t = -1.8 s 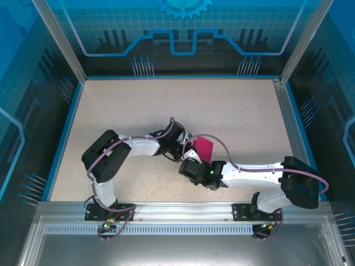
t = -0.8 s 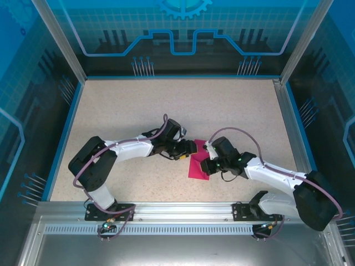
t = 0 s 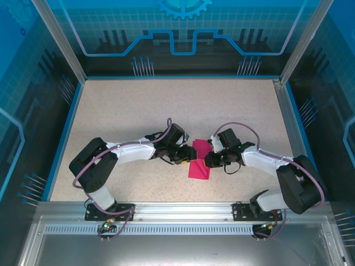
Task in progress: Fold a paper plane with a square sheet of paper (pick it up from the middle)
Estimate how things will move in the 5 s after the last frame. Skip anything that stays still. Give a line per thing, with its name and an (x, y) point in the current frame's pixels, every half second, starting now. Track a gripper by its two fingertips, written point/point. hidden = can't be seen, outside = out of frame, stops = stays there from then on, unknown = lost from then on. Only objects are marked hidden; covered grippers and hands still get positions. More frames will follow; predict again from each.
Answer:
robot's left gripper: (189, 161)/(196, 159) (190, 163)/(196, 161) (192, 164)/(197, 163) (193, 163)/(198, 162) (195, 162)/(199, 161) (197, 161)/(200, 160) (200, 158)/(203, 157) (200, 160)/(203, 158) stops

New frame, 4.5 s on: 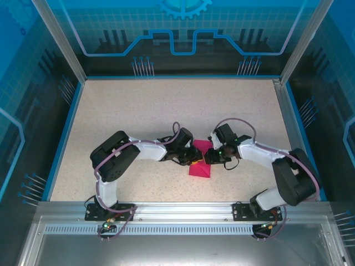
robot's left gripper: (199, 161)/(202, 160) (199, 161)/(202, 160) (199, 161)/(202, 160) (199, 161)/(202, 160) (199, 161)/(202, 160) (199, 162)/(202, 160) (199, 161)/(202, 160) (200, 160)/(204, 158) (201, 163)/(204, 162) (197, 158)/(200, 156) (190, 151)/(194, 150)
robot's right gripper: (207, 161)/(211, 160) (202, 166)/(204, 166) (202, 171)/(203, 171) (203, 173)/(205, 173) (206, 177)/(209, 177) (211, 181)/(213, 181) (204, 171)/(206, 172) (204, 174)/(205, 175) stops

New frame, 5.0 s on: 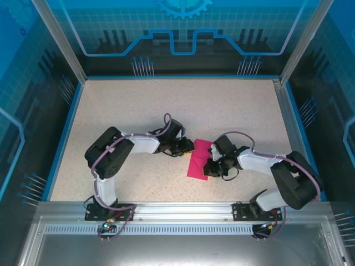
robot's left gripper: (190, 151)/(194, 150) (198, 159)/(201, 158) stops
robot's right gripper: (204, 174)/(205, 175) (204, 174)/(204, 174) (200, 168)/(201, 169) (203, 176)/(205, 176) (210, 176)/(214, 178) (205, 165)/(210, 167) (205, 165)/(210, 167) (206, 164)/(211, 166) (207, 164)/(210, 166) stops

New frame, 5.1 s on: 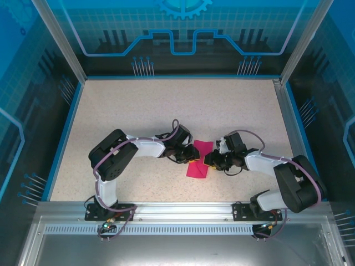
pink sheet of paper: (200, 159) (199, 153) (199, 147) (200, 141) (204, 136) (195, 144) (192, 146) (190, 147) (189, 151) (189, 155) (189, 155)
robot's left gripper: (196, 160)/(199, 159) (196, 159)/(199, 158) (190, 150)/(194, 149) (162, 147)/(169, 145) (138, 154)/(148, 148) (132, 156)/(143, 150) (149, 160)/(161, 155) (175, 143)/(183, 140) (176, 142)/(183, 138) (175, 142)/(182, 139) (181, 148)/(185, 146)
robot's right gripper: (204, 162)/(207, 164) (203, 163)/(205, 164) (204, 161)/(204, 161) (204, 145)/(204, 145) (206, 138)/(206, 138) (183, 151)/(187, 149) (189, 142)/(197, 143) (192, 141)/(197, 142) (191, 149)/(196, 150) (194, 146)/(200, 148) (197, 157)/(203, 160)

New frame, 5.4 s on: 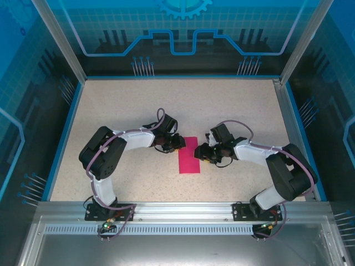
robot's left gripper: (180, 148)/(184, 146) (179, 148)/(183, 147) (179, 148)/(184, 147) (176, 148)/(185, 146) (181, 162)/(192, 167) (184, 168)/(195, 180) (187, 164)/(195, 173) (192, 164)/(193, 164) (187, 163)/(188, 163) (186, 162)/(186, 162) (180, 157)/(180, 157)
robot's right gripper: (195, 156)/(201, 159) (194, 158)/(200, 161) (192, 155)/(197, 158) (192, 152)/(196, 154) (194, 154)/(196, 155) (193, 153)/(195, 154) (193, 154)/(195, 155) (193, 155)/(196, 156) (196, 150)/(199, 151) (189, 143)/(190, 143) (190, 145)/(191, 145)

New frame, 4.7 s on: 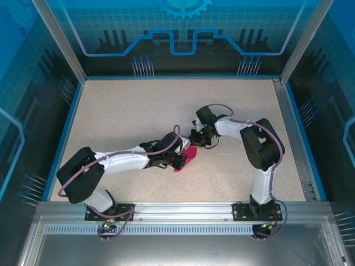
robot's left gripper: (184, 160)/(184, 161) (179, 157)/(179, 157) stops

